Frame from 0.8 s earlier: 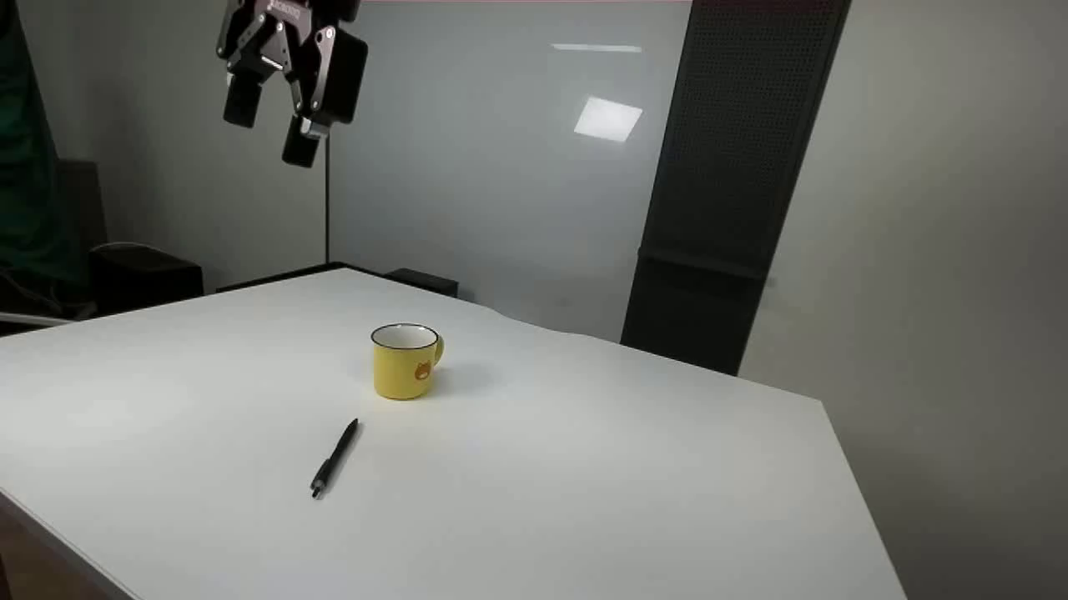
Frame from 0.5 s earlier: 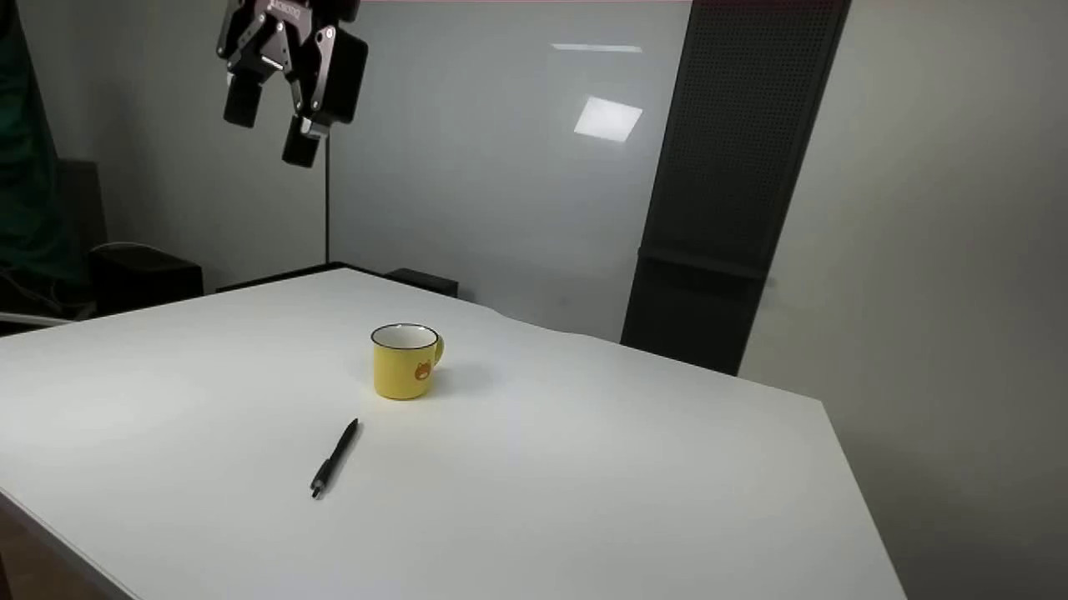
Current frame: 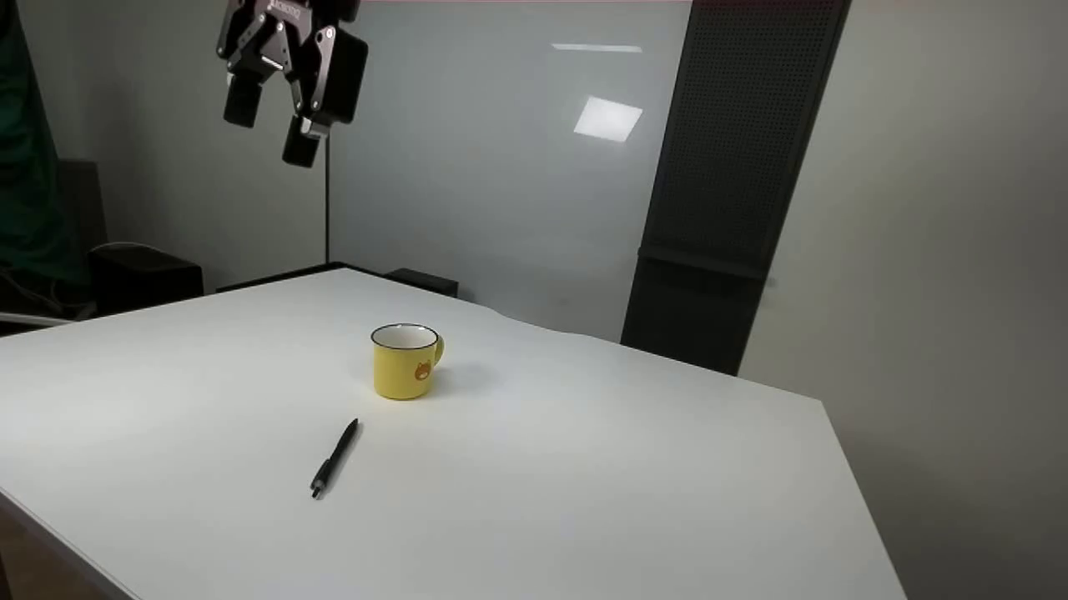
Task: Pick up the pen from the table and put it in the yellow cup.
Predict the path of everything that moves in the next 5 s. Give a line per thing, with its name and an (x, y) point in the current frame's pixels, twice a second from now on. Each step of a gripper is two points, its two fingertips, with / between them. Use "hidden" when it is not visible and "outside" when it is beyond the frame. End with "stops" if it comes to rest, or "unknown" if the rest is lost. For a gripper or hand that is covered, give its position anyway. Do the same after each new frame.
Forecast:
black pen: (335, 458) (335, 458) (335, 458) (335, 458) (335, 458) (335, 458) (335, 458) (335, 458) (337, 458) (340, 451) (347, 417)
gripper: (299, 162)/(244, 125) (373, 179)/(300, 162) (404, 263)/(324, 260) (402, 279)/(322, 278) (384, 343)/(304, 341) (379, 366)/(297, 364) (379, 409)/(298, 407) (378, 447)/(301, 446) (362, 448)/(324, 448) (354, 441)/(343, 441) (364, 404)/(353, 404)

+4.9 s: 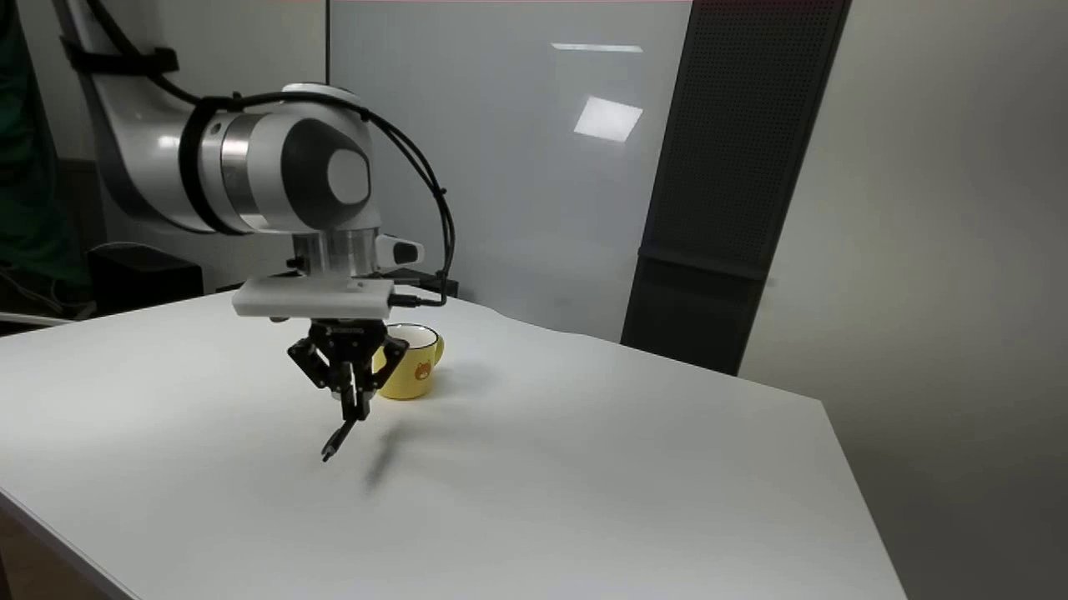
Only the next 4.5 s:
black pen: (347, 425) (349, 368) (351, 312) (352, 269) (350, 280) (355, 278) (370, 292) (383, 308) (395, 327) (409, 348)
gripper: (362, 415)/(352, 415) (356, 310)/(346, 310) (378, 269)/(369, 268) (368, 282)/(359, 280) (367, 309)/(359, 307) (371, 295)/(363, 293) (385, 310)/(378, 308) (397, 324)/(390, 322) (403, 333)/(387, 327) (417, 329)/(378, 313)

